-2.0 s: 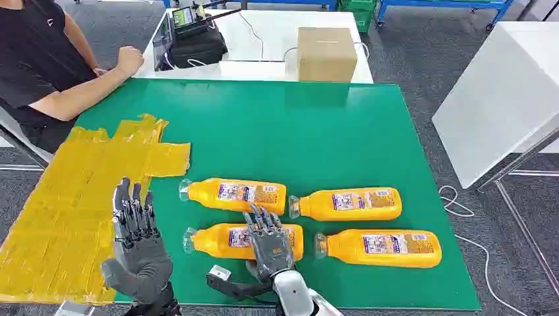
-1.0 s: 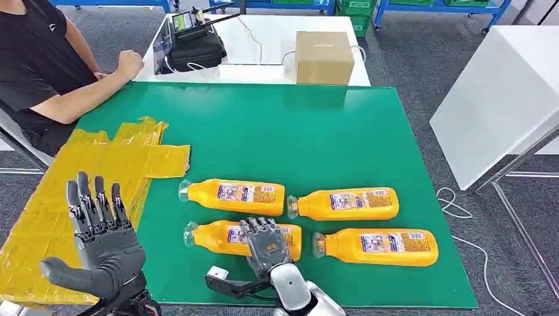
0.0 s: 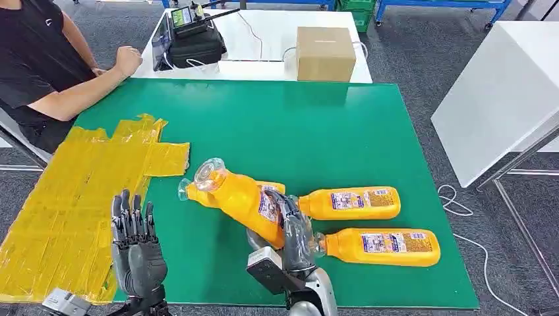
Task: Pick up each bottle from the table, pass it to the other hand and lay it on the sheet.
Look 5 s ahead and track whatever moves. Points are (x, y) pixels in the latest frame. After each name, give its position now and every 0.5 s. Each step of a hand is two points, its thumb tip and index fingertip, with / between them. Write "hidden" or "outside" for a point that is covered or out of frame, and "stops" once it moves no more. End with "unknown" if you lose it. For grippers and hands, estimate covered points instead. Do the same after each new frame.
orange juice bottle: (249, 205) (229, 210) (203, 221) (159, 245) (147, 253) (143, 254) (129, 252) (95, 249) (81, 248) (101, 236) (111, 212)
left robot hand: (135, 251)/(117, 198) (176, 242)/(130, 195) (181, 242)/(134, 195) (172, 248)/(128, 204) (168, 252)/(129, 221) (163, 252)/(126, 229) (152, 250)/(120, 225) (128, 249)/(108, 217) (116, 252)/(108, 216) (133, 249)/(117, 205) (121, 234)/(87, 196)
right robot hand: (250, 231)/(266, 191) (236, 236)/(246, 193) (215, 247)/(217, 201) (181, 268)/(172, 223) (172, 276)/(157, 229) (168, 278)/(150, 229) (177, 273)/(161, 219) (201, 261)/(192, 196) (216, 253)/(211, 181) (215, 254)/(208, 182) (208, 248)/(209, 181)
human hand on the left: (131, 49)/(139, 56) (131, 49)/(139, 56) (131, 49)/(139, 56) (131, 49)/(139, 56) (131, 49)/(139, 56) (131, 49)/(139, 56) (131, 49)/(139, 56) (130, 48)/(138, 56) (130, 48)/(138, 56) (130, 48)/(138, 56) (130, 62)/(138, 71)

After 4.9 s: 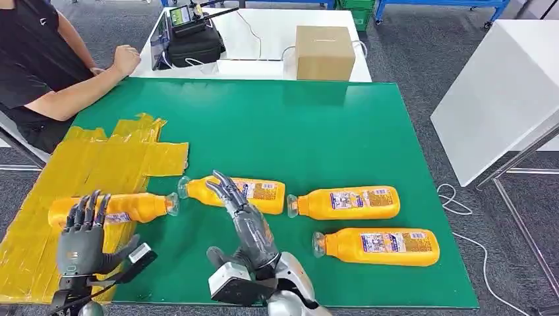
orange juice bottle: (112, 210) (109, 220) (103, 231) (122, 173) (141, 114) (161, 55) stops
orange juice bottle: (233, 194) (233, 195) (233, 194) (233, 194) (233, 194) (233, 194) (238, 189) (240, 187) (246, 186) (266, 182) (246, 177)
orange juice bottle: (346, 204) (346, 204) (346, 204) (346, 204) (346, 204) (346, 204) (346, 204) (346, 204) (351, 205) (370, 207) (374, 206)
left robot hand: (136, 237)/(108, 195) (59, 223)/(3, 199) (17, 251)/(0, 201) (12, 254)/(0, 203) (7, 257)/(0, 205) (2, 260)/(0, 208) (0, 263)/(0, 208) (0, 261)/(0, 206) (0, 260)/(0, 199) (6, 248)/(12, 176) (32, 248)/(34, 180)
right robot hand: (211, 251)/(207, 183) (197, 233)/(219, 172) (215, 215)/(231, 161) (221, 217)/(238, 167) (228, 219)/(244, 174) (234, 222)/(251, 181) (239, 216)/(251, 179) (242, 216)/(252, 177) (248, 213)/(259, 176) (273, 207)/(288, 171) (260, 204)/(275, 167)
human hand on the left: (130, 48)/(138, 56) (129, 118)/(136, 129) (101, 203)/(76, 231) (90, 136)/(72, 154) (79, 69)/(67, 77) (68, 2)/(63, 0) outside (108, 23)/(114, 30) (122, 39)/(129, 46) (126, 44)/(133, 51) (127, 44)/(134, 51)

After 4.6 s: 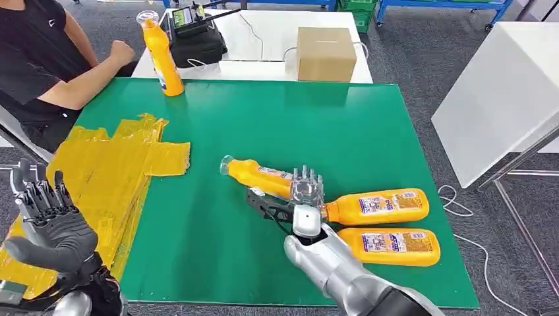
orange juice bottle: (271, 182) (240, 175) (210, 169) (179, 163) (123, 205) (77, 256) (74, 274) (74, 271) (87, 233) (100, 229) (125, 221)
left robot hand: (7, 244)/(15, 171) (38, 249)/(39, 182) (70, 253)/(64, 193) (101, 258)/(88, 203) (129, 264)/(101, 207) (145, 263)/(99, 210) (137, 277)/(99, 242) (141, 272)/(100, 237) (126, 241)/(75, 221) (115, 246)/(88, 215) (119, 252)/(98, 201)
right robot hand: (279, 205)/(295, 169) (256, 204)/(270, 166) (232, 202)/(245, 162) (208, 201)/(220, 159) (167, 241)/(172, 189) (144, 279)/(134, 223) (141, 292)/(129, 236) (142, 291)/(127, 232) (180, 255)/(189, 188) (293, 210)/(297, 145) (351, 201)/(354, 134)

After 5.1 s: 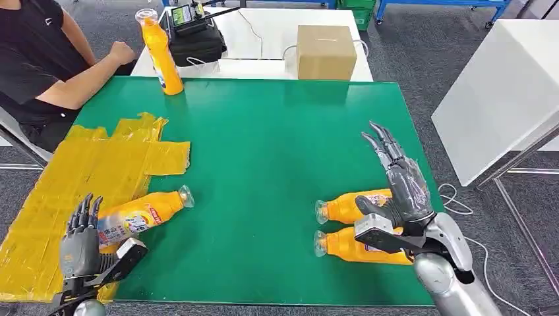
orange juice bottle: (131, 219) (131, 213) (130, 207) (130, 201) (116, 125) (117, 61) (134, 56) stops
orange juice bottle: (379, 247) (379, 247) (379, 247) (379, 247) (379, 247) (379, 247) (379, 247) (378, 246) (374, 242) (370, 239) (348, 201)
orange juice bottle: (374, 205) (374, 205) (374, 205) (374, 205) (374, 205) (374, 205) (374, 205) (372, 203) (369, 198) (365, 192) (366, 192)
left robot hand: (121, 253)/(100, 198) (100, 245)/(76, 194) (80, 237)/(52, 190) (59, 230)/(28, 186) (62, 229)/(32, 186) (66, 227)/(38, 185) (69, 223)/(42, 182) (72, 221)/(46, 180) (72, 219)/(48, 179) (72, 217)/(50, 177) (72, 215)/(51, 173)
right robot hand: (359, 201)/(362, 134) (392, 217)/(385, 147) (425, 233)/(407, 161) (458, 250)/(429, 175) (450, 258)/(427, 192) (429, 250)/(417, 192) (414, 249)/(403, 198) (404, 254)/(395, 207) (394, 255)/(388, 209) (383, 256)/(380, 211) (362, 223)/(360, 178)
human hand on the left: (126, 45)/(134, 52) (123, 91)/(127, 102) (120, 138)/(120, 153) (117, 185)/(114, 204) (106, 118)/(116, 139) (109, 70)/(128, 80) (119, 56)/(125, 57) (111, 41)/(110, 35) (115, 47)/(117, 45) (118, 53)/(124, 56) (120, 54)/(127, 57)

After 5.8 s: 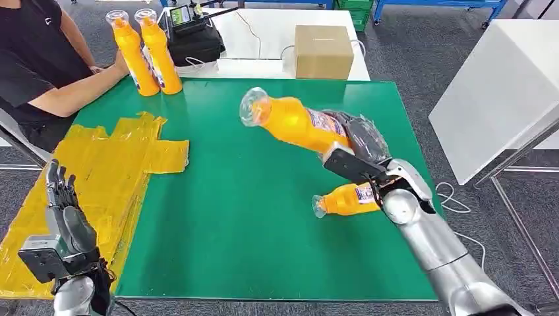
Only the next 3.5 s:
orange juice bottle: (306, 127) (230, 129) (155, 131) (129, 156) (118, 182) (118, 187) (106, 200) (108, 215)
left robot hand: (72, 212)/(52, 164) (112, 193)/(74, 150) (152, 173)/(95, 136) (156, 182)/(99, 140) (152, 195)/(99, 147) (154, 199)/(102, 150) (138, 205)/(109, 159) (139, 219)/(113, 173)
right robot hand: (323, 157)/(321, 112) (254, 161)/(257, 120) (185, 165)/(192, 129) (161, 190)/(167, 153) (151, 215)/(155, 176) (152, 221)/(151, 177) (181, 192)/(178, 133) (244, 141)/(235, 83)

